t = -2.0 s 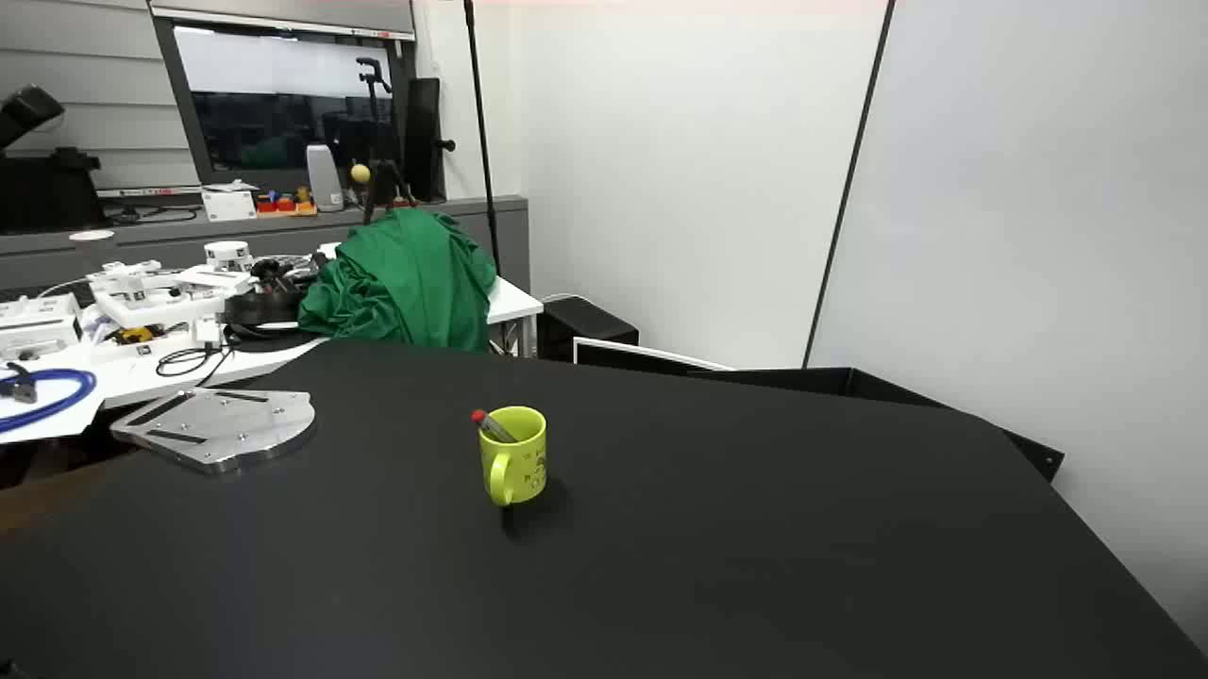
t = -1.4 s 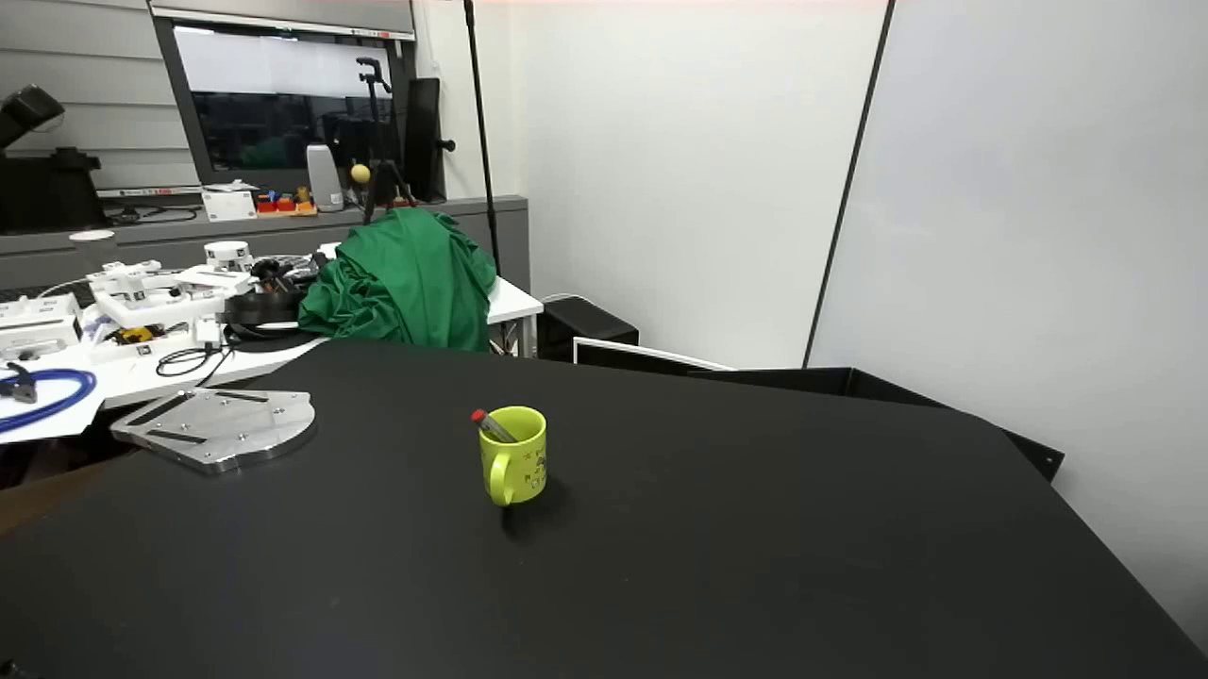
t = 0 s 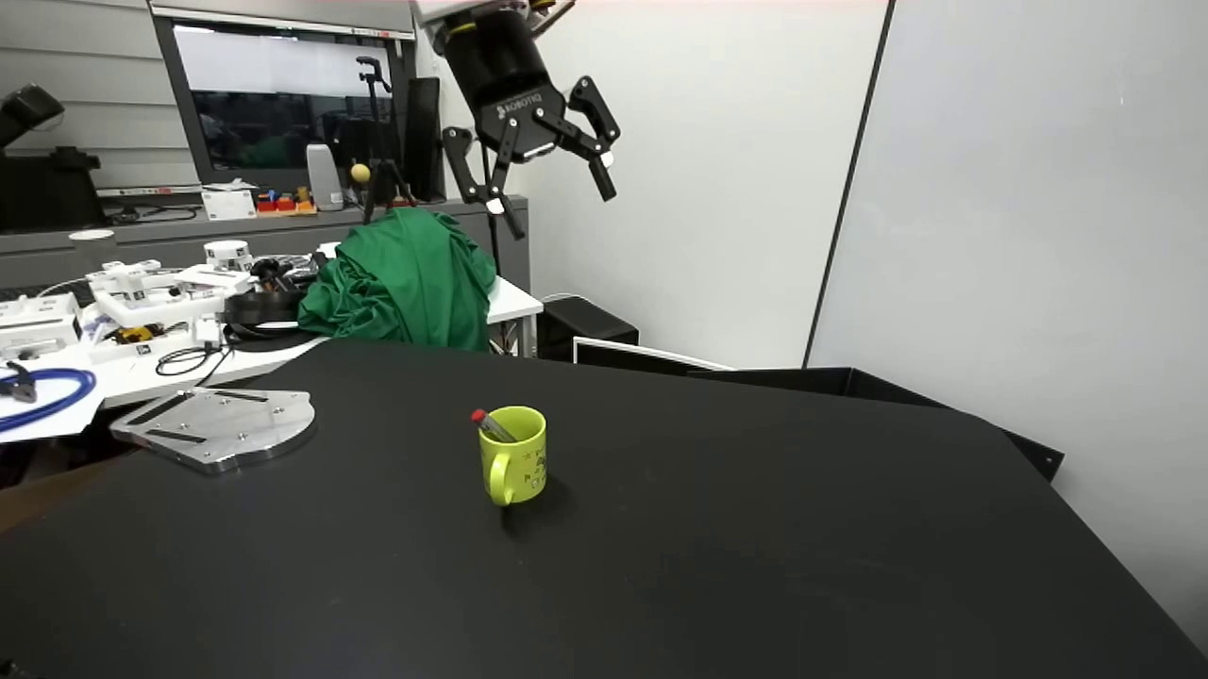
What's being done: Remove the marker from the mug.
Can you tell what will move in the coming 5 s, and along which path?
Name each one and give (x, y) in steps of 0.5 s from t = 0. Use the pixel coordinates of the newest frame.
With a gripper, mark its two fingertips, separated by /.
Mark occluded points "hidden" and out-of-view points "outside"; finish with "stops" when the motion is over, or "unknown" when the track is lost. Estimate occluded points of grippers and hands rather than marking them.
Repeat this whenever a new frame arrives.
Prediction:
gripper: (607, 199)/(526, 235) (582, 257)/(515, 295) (517, 333)/(449, 371) (480, 364)/(416, 401) (500, 372)/(447, 413) (512, 401)/(461, 441) (503, 424)/(479, 443) (494, 430)/(489, 434) (506, 413)/(472, 439) (505, 387)/(452, 426) (501, 394)/(467, 419)

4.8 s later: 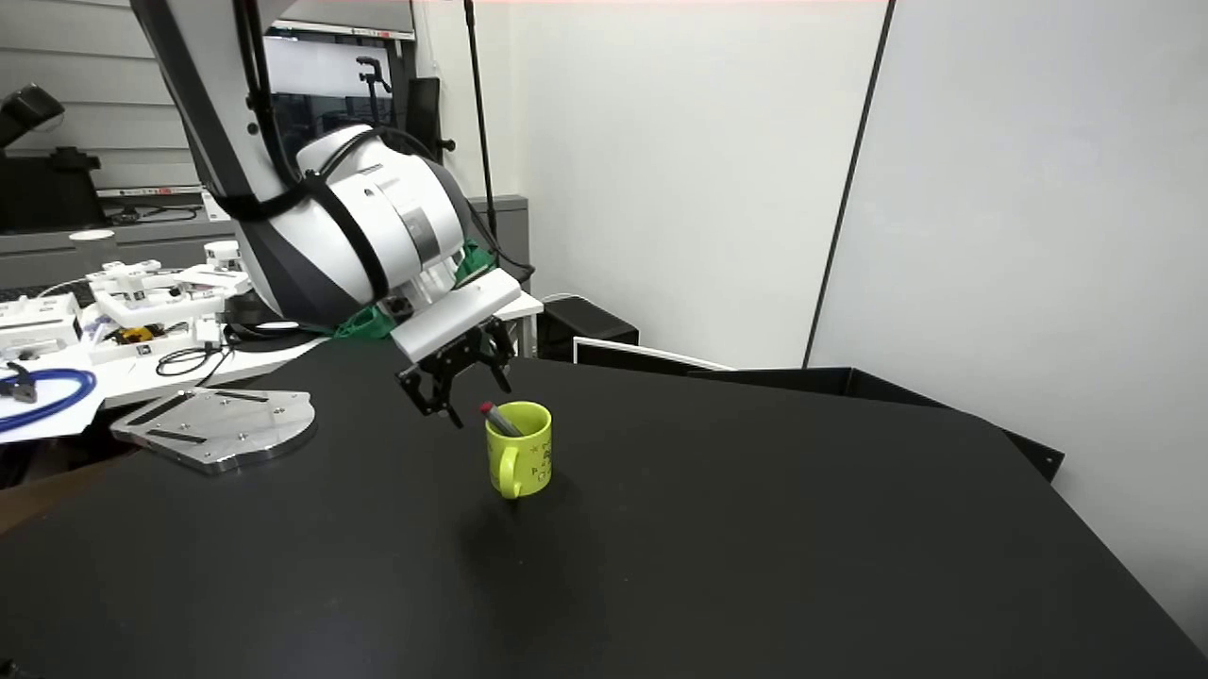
grey marker with red cap: (513, 434) (514, 434) (515, 432) (554, 385) (593, 337) (628, 335) (653, 422) (678, 509) (691, 560) (697, 595) (694, 593)
gripper: (503, 389)/(458, 421) (495, 402)/(478, 415) (498, 397)/(484, 406) (505, 344)/(490, 351) (545, 267)/(529, 274) (639, 277)/(621, 284) (686, 378)/(665, 380) (695, 456)/(673, 453) (700, 527)/(679, 524) (704, 552)/(685, 550) (698, 514)/(680, 513)

